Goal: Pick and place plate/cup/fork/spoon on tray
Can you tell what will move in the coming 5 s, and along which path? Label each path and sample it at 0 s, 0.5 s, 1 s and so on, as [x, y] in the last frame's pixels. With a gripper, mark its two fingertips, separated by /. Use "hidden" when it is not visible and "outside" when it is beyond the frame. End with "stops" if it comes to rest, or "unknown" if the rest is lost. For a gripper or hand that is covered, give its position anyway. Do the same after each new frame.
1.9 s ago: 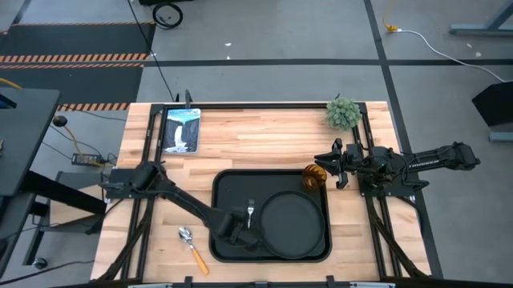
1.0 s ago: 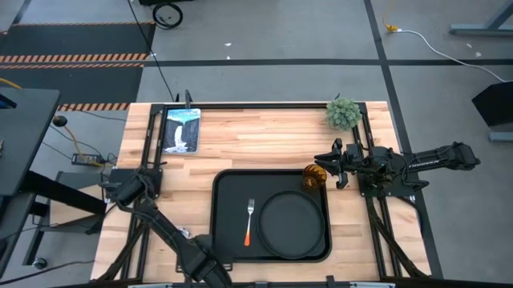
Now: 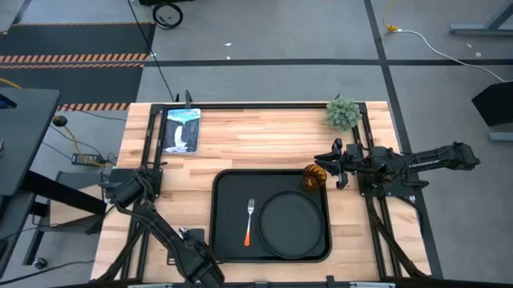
spoon with yellow-orange handle: [193, 250] [193, 250] [193, 250] [193, 250] [193, 250] [193, 250] [193, 251] [195, 249] [198, 245] [201, 242] [203, 239]
robot's left gripper: [193, 254]/[200, 254] [192, 250]/[199, 250] [194, 251]/[201, 250] [190, 256]/[197, 255] [192, 254]/[199, 254] [192, 254]/[199, 254] [191, 259]/[198, 259] [193, 262]/[199, 262] [195, 259]/[198, 259] [196, 247]/[199, 247] [200, 237]/[201, 236]

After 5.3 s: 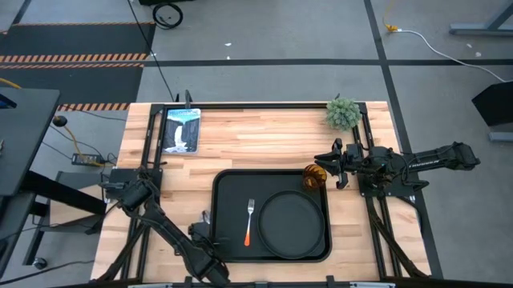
spoon with yellow-orange handle: [204, 237] [204, 236] [204, 236] [205, 236] [205, 236] [206, 236] [206, 236] [204, 236] [202, 235] [215, 223] [235, 215]
robot's left gripper: [203, 239]/[204, 239] [200, 239]/[208, 238] [202, 236]/[209, 235] [202, 235]/[209, 235] [204, 237]/[211, 237] [204, 235]/[211, 235] [203, 236]/[211, 235] [205, 238]/[212, 237] [202, 236]/[205, 236] [215, 221]/[218, 221] [237, 213]/[240, 213]

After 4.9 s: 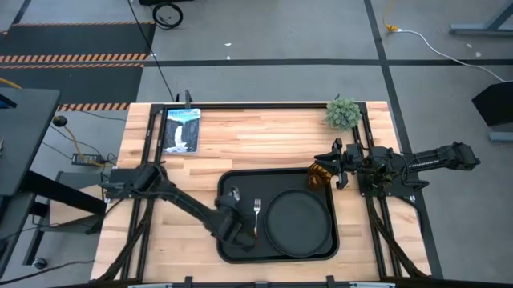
robot's left gripper: [232, 213]/[235, 214] [240, 219]/[243, 219] [239, 220]/[244, 220] [239, 217]/[245, 220] [268, 180]/[269, 186] [295, 182]/[293, 188] [308, 185]/[311, 192] [272, 182]/[278, 189] [279, 174]/[279, 184] [253, 173]/[251, 182] [225, 180]/[223, 187]

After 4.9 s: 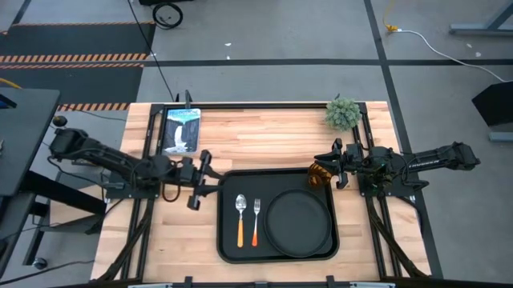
robot's left gripper: [229, 179]/[227, 187] [210, 181]/[208, 188] [208, 181]/[206, 188] [206, 169]/[205, 176] [205, 163]/[205, 169] [200, 159]/[200, 165] [200, 159]/[200, 165] [199, 156]/[199, 163] [199, 157]/[199, 163] [199, 156]/[199, 163] [198, 150]/[199, 157]

